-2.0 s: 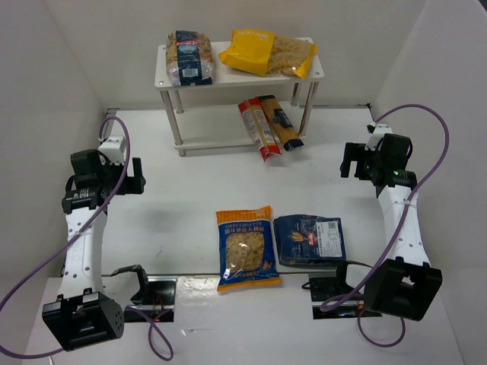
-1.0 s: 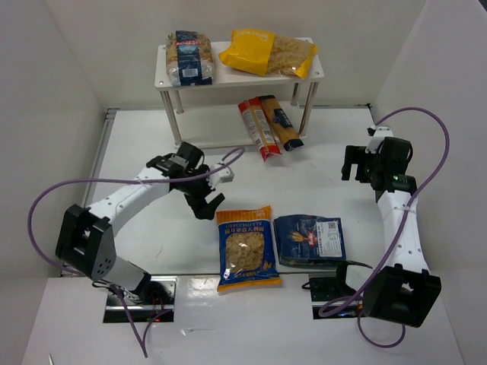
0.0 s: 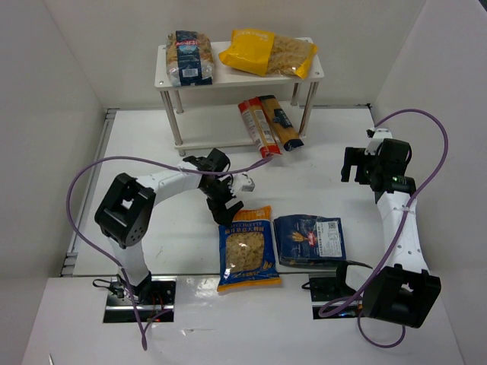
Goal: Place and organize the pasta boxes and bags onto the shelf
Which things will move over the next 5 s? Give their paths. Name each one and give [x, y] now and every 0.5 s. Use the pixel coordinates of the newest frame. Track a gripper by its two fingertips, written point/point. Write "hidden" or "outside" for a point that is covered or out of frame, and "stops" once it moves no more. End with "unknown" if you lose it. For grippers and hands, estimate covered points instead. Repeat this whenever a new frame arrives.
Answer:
blue and orange pasta bag: [247, 249] [249, 250] [248, 243] [233, 212] [220, 198] [203, 190] [194, 190] [192, 190] [192, 191] [190, 189] [198, 193]
robot's left gripper: [223, 209]/[229, 226] [230, 218]/[233, 235] [235, 227]/[235, 227] [214, 193]/[214, 193] [205, 187]/[205, 187] [188, 177]/[188, 177] [182, 176]/[182, 176] [179, 175]/[179, 175] [180, 176]/[180, 176] [181, 178]/[181, 178] [175, 173]/[184, 180]
robot's right gripper: [343, 171]/[370, 172] [342, 171]/[370, 172] [342, 171]/[369, 172] [340, 171]/[367, 171] [288, 188]/[306, 174] [242, 213]/[253, 190] [226, 211]/[237, 186] [212, 232]/[218, 207] [201, 221]/[210, 198] [211, 199]/[214, 195] [213, 202]/[215, 195]

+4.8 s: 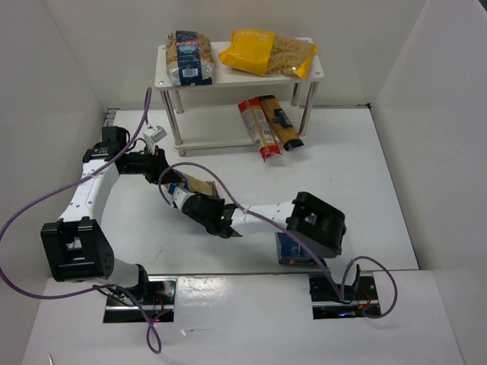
blue and orange pasta bag: [192, 190] [208, 196] [218, 199] [221, 203] [221, 205] [223, 202] [226, 198] [229, 198] [233, 200] [232, 199] [229, 194]
robot's left gripper: [179, 177]/[182, 179] [173, 168]/[185, 180] [178, 176]/[187, 194] [190, 181]/[194, 203] [202, 188]/[203, 210] [210, 189]/[209, 211] [213, 188]/[212, 208] [217, 189]/[218, 207] [227, 201]/[227, 202] [226, 198]/[226, 200] [223, 196]/[223, 198]
robot's right gripper: [211, 203]/[213, 197] [226, 196]/[228, 189] [232, 196]/[234, 190] [233, 199]/[234, 192] [232, 199]/[234, 193] [233, 193]/[235, 187] [234, 188]/[236, 183] [234, 189]/[236, 184] [236, 193]/[237, 188] [236, 192]/[240, 179] [271, 156]/[289, 137]

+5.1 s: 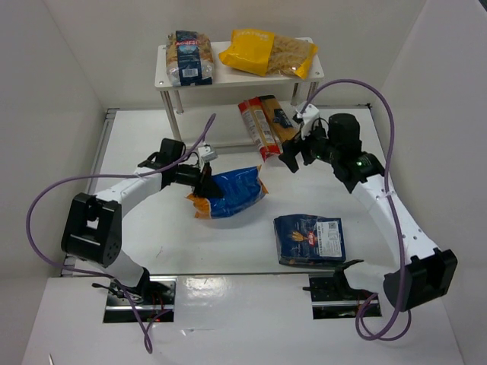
blue and orange pasta bag: [228, 193] [223, 177] [216, 163] [207, 153] [202, 140] [199, 135] [201, 132] [203, 128] [203, 125] [204, 123] [214, 122]
robot's left gripper: [223, 194]/[223, 195] [217, 178]/[218, 179] [213, 165]/[215, 166] [203, 157]/[206, 157] [199, 143]/[201, 143] [197, 139]/[199, 138] [198, 127]/[200, 127] [200, 130]/[202, 130] [201, 126]/[203, 126] [201, 124]/[204, 124] [210, 125]/[212, 125]
robot's right gripper: [279, 156]/[299, 137] [323, 161]/[349, 151] [342, 166]/[370, 159] [345, 167]/[372, 162] [347, 169]/[374, 164] stops

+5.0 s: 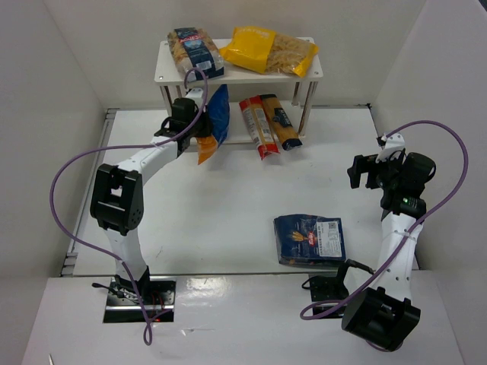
blue and orange pasta bag: [215, 122] [212, 122] [209, 122] [201, 128] [205, 133] [199, 129] [204, 127] [208, 125] [211, 123] stops
robot's left gripper: [210, 125]/[212, 125] [208, 125]/[210, 125] [203, 124]/[206, 124] [198, 130]/[201, 130] [200, 135]/[203, 136] [196, 124]/[198, 125] [202, 121]/[204, 123] [206, 119]/[208, 120] [206, 117]/[212, 123] [207, 115]/[221, 130] [225, 125]/[240, 142]

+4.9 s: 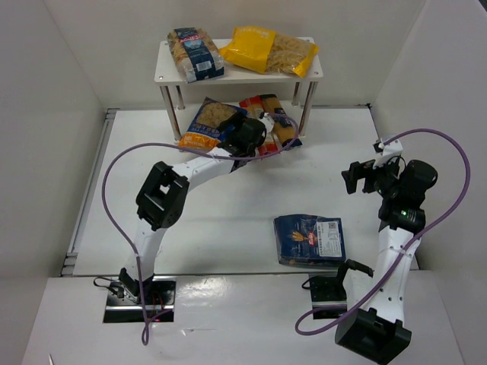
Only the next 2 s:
robot's left gripper: [222, 124]/[237, 140] [224, 148]/[242, 166] [185, 164]/[206, 177] [148, 174]/[169, 178] unknown
robot's right gripper: [343, 171]/[370, 163] [340, 172]/[367, 163] [335, 172]/[360, 164] [317, 182]/[341, 176] unknown

